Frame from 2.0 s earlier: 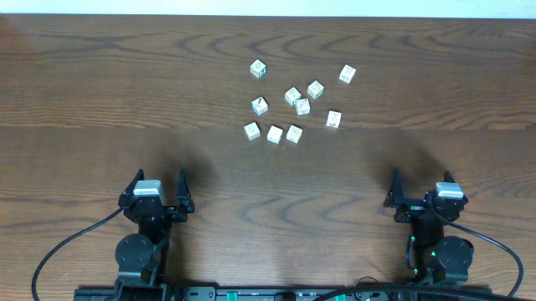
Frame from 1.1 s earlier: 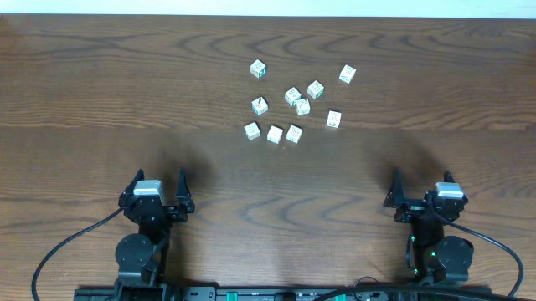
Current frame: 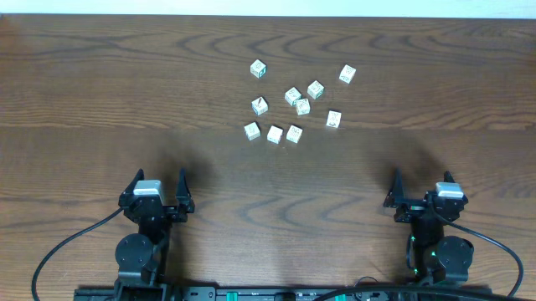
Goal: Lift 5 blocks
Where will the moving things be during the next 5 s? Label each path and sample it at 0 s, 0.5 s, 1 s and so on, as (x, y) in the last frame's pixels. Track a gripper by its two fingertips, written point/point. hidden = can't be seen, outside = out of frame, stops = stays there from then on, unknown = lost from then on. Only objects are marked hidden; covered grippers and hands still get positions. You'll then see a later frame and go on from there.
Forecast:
robot's left gripper: (144, 173)/(181, 170) (144, 173)/(181, 170) (144, 173)/(181, 170) (144, 173)/(181, 170) (143, 173)/(180, 170) (142, 173)/(179, 170) (140, 173)/(177, 169) (153, 174)/(188, 172) (179, 145)/(211, 144) (201, 138)/(229, 139) (202, 131)/(232, 133)
robot's right gripper: (397, 169)/(443, 172) (397, 169)/(443, 172) (397, 169)/(443, 172) (397, 169)/(443, 172) (398, 168)/(445, 171) (397, 169)/(444, 172) (381, 164)/(426, 159) (367, 124)/(410, 116) (347, 104)/(385, 96) (346, 99)/(383, 92) (344, 102)/(382, 96)

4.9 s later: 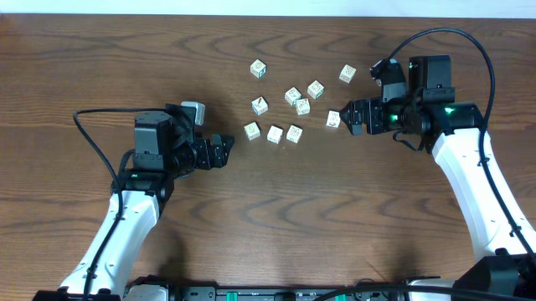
white wooden block: (333, 120) (333, 120) (333, 120) (333, 120) (333, 120) (333, 120) (332, 130) hidden hidden hidden hidden
robot's left gripper: (201, 135)/(232, 137) (223, 127)/(254, 131) (218, 129)/(247, 136) (234, 137)/(262, 146) (236, 131)/(264, 141) (239, 127)/(261, 135) (239, 129)/(261, 135) (242, 128)/(254, 131) (247, 140)/(260, 143) (251, 171)/(264, 174) (274, 186)/(287, 191)
robot's right gripper: (341, 111)/(378, 104) (345, 99)/(382, 99) (320, 109)/(352, 113) (326, 117)/(343, 120) (330, 119)/(342, 121) (332, 118)/(340, 120) (328, 131)/(336, 132) (328, 135)/(338, 135) (344, 167)/(354, 167) (342, 182)/(352, 183) (330, 184)/(339, 184)

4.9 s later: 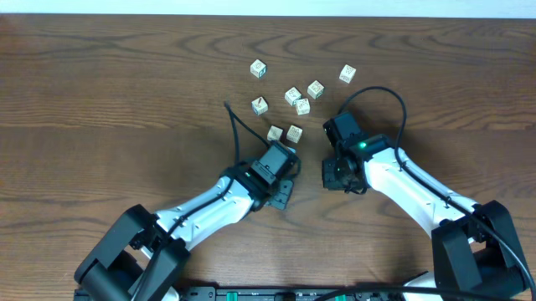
white wooden block: (347, 74) (347, 74) (347, 74) (347, 74) (347, 74) hidden hidden (347, 74) (345, 74) (343, 73) (336, 72)
robot's left gripper: (270, 185)/(283, 190) (274, 185)/(287, 190) (272, 185)/(289, 190) (280, 178)/(301, 183) (287, 179)/(305, 183) (274, 154)/(297, 160) (237, 134)/(260, 137) (230, 124)/(254, 127) (234, 120)/(258, 124) (237, 112)/(261, 115) (240, 107)/(263, 111)
robot's right gripper: (332, 181)/(341, 181) (322, 188)/(345, 190) (321, 182)/(350, 183) (352, 125)/(388, 131) (363, 108)/(383, 112) (346, 83)/(375, 87) (340, 80)/(361, 86) (336, 68)/(355, 74) (339, 65)/(353, 70) (343, 66)/(350, 68) (338, 67)/(359, 72)

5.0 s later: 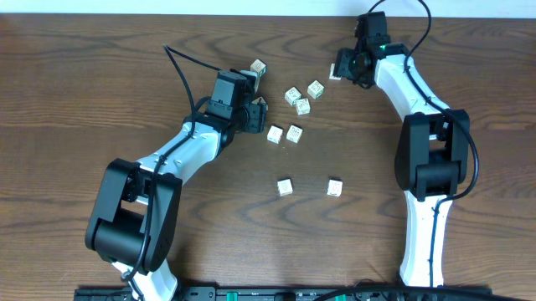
robot's left gripper: (240, 107)/(263, 111) (240, 106)/(263, 110) (237, 105)/(261, 109) (231, 102)/(255, 106) (231, 88)/(255, 93) (233, 95)/(257, 100) (233, 95)/(257, 100) (241, 97)/(265, 103) (244, 101)/(272, 111) (246, 97)/(273, 108) (251, 99)/(270, 108)
robot's right gripper: (338, 67)/(359, 72) (328, 67)/(349, 71) (325, 66)/(344, 69) (329, 65)/(347, 69) (328, 63)/(346, 66) (314, 73)/(329, 75) (321, 69)/(332, 71) (327, 69)/(334, 70) (327, 70)/(334, 71) (328, 74)/(336, 75) (351, 74)/(361, 75)

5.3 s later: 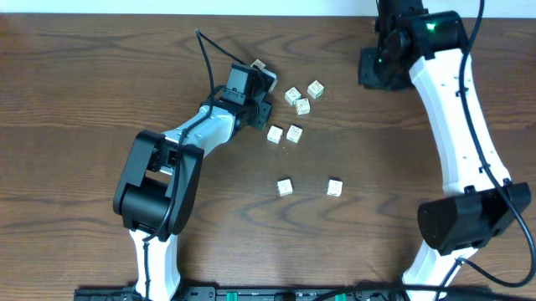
white wooden block: (285, 187) (285, 187) (285, 187) (285, 187) (288, 188) (294, 188) (297, 187) stops
white wooden block: (334, 188) (334, 188) (334, 188) (334, 188) (332, 188) (328, 187) (324, 188) stops
robot's left gripper: (255, 105)/(265, 109) (249, 99)/(259, 102) (243, 127)/(253, 130) (257, 170)/(267, 173) (251, 183)/(262, 183) (272, 192)/(283, 192) (275, 191)/(286, 191) (271, 191)/(289, 192) (270, 181)/(296, 182) (249, 149)/(278, 153) (256, 145)/(283, 156)
robot's right gripper: (370, 83)/(380, 84) (379, 116)/(390, 117) (371, 166)/(380, 167) (362, 184)/(371, 185) (344, 187)/(353, 188) (338, 183)/(346, 184) (334, 186)/(342, 187) (332, 190)/(353, 191) (346, 191)/(360, 192) (350, 174)/(375, 175) (358, 171)/(382, 173)

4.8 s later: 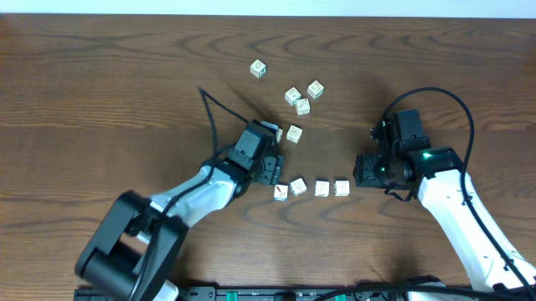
white wooden block: (342, 188) (342, 188) (342, 188) (342, 188) (340, 188) (337, 188) (337, 187) (336, 187) (333, 188) (330, 188) (327, 189)
robot's left gripper: (250, 154)/(277, 163) (256, 133)/(282, 144) (255, 130)/(281, 141) (260, 128)/(279, 136) (260, 131)/(278, 137) (263, 131)/(276, 136) (264, 132)/(275, 136) (266, 132)/(274, 135) (260, 139)/(269, 142) (252, 147)/(261, 150) (248, 184)/(258, 187)
robot's right gripper: (357, 172)/(381, 174) (365, 178)/(377, 179) (370, 200)/(370, 200) (360, 195)/(360, 195) (347, 195)/(347, 195) (346, 195)/(346, 195) (346, 190)/(346, 190) (343, 188)/(343, 188) (340, 189)/(340, 189) (338, 193)/(338, 193) (336, 194)/(336, 194)

